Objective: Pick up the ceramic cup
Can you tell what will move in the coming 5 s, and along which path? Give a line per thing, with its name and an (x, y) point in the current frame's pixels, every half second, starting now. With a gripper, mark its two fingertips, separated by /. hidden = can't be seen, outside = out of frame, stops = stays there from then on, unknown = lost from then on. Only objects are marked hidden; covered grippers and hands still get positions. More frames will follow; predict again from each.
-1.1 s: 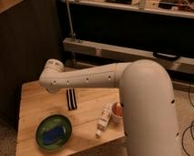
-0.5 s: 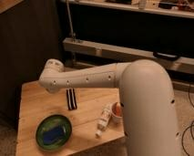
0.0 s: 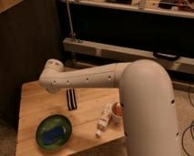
robot's right gripper: (56, 92)/(54, 94) (56, 92)/(54, 94) (56, 92)/(54, 94) (57, 91)/(54, 93) (65, 83)/(63, 85) (85, 89)/(82, 91) (85, 89)/(83, 91) (93, 89)/(90, 90) (115, 95)/(110, 96) (147, 107)/(128, 104) (157, 121)/(133, 113)

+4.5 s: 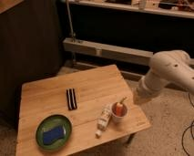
robot's right gripper: (147, 107)/(128, 104) (157, 121)/(133, 113) (137, 114)/(115, 110) (126, 111)/(104, 107) (142, 116)/(119, 110) (144, 119)/(121, 113) (143, 119)/(120, 113) (142, 116)/(120, 110) (142, 116)/(121, 110) (142, 118)/(120, 112) (139, 120)/(120, 116)

